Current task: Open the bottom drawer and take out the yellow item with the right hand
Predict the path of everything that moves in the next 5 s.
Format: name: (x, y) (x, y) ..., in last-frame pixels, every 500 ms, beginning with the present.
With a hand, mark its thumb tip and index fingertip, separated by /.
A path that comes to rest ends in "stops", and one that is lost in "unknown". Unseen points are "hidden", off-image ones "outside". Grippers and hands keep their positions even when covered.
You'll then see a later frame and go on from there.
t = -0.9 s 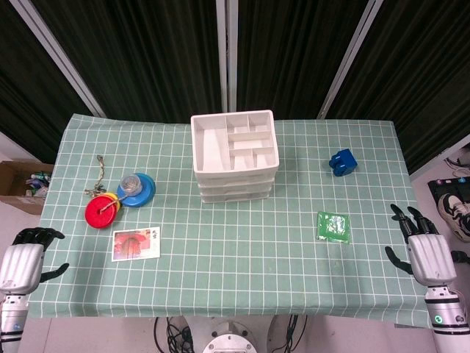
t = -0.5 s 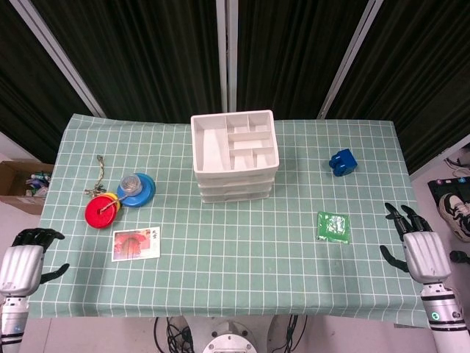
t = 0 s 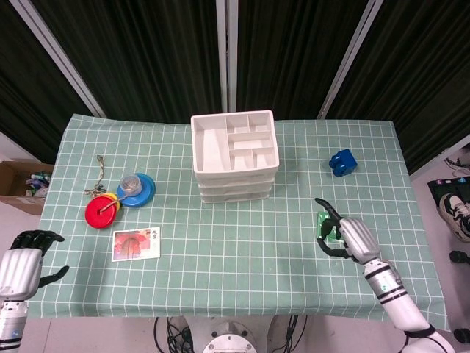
clear bottom drawer: (234, 181) (234, 181) (234, 181) (234, 181) (234, 179) (231, 183) (231, 193) (231, 193) (231, 193) (231, 197) (231, 208)
yellow packet: hidden hidden hidden hidden hidden hidden hidden hidden hidden (234, 190) (233, 199)
left robot hand: (68, 267)/(64, 240) (64, 269)/(60, 242) (62, 267)/(57, 240) stops
right robot hand: (319, 238)/(316, 199) (263, 229)/(257, 200) (239, 222)/(235, 199) (232, 220)/(229, 199) (228, 218)/(224, 198) (226, 222)/(221, 202) (228, 236)/(222, 213) (246, 232)/(239, 205) (257, 226)/(249, 198) (256, 230)/(245, 211) (256, 243)/(243, 228)

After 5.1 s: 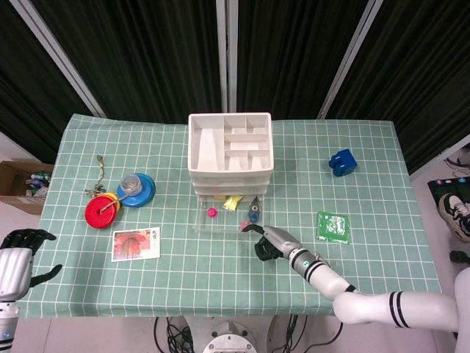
yellow packet: (233, 201) (233, 208) (233, 208) (233, 208) (233, 208) (233, 208) (232, 208) (229, 213) (229, 234) (235, 262) (234, 268)
left robot hand: (61, 265)/(56, 238) (61, 265)/(56, 238) (57, 268)/(51, 240) (52, 272)/(44, 245) (50, 273)/(42, 246) (49, 274)/(40, 247) (47, 274)/(38, 247) (46, 274)/(37, 247) (50, 272)/(42, 245) (56, 270)/(49, 243) (63, 268)/(57, 241)
right robot hand: (256, 246)/(242, 231) (257, 251)/(243, 231) (249, 242)/(228, 212) (213, 217)/(210, 207) (214, 219)/(212, 212) (215, 219)/(215, 211) (216, 218)/(218, 210) (213, 223)/(217, 215) (214, 243)/(222, 236) (232, 258)/(230, 248) (290, 248)/(277, 221)

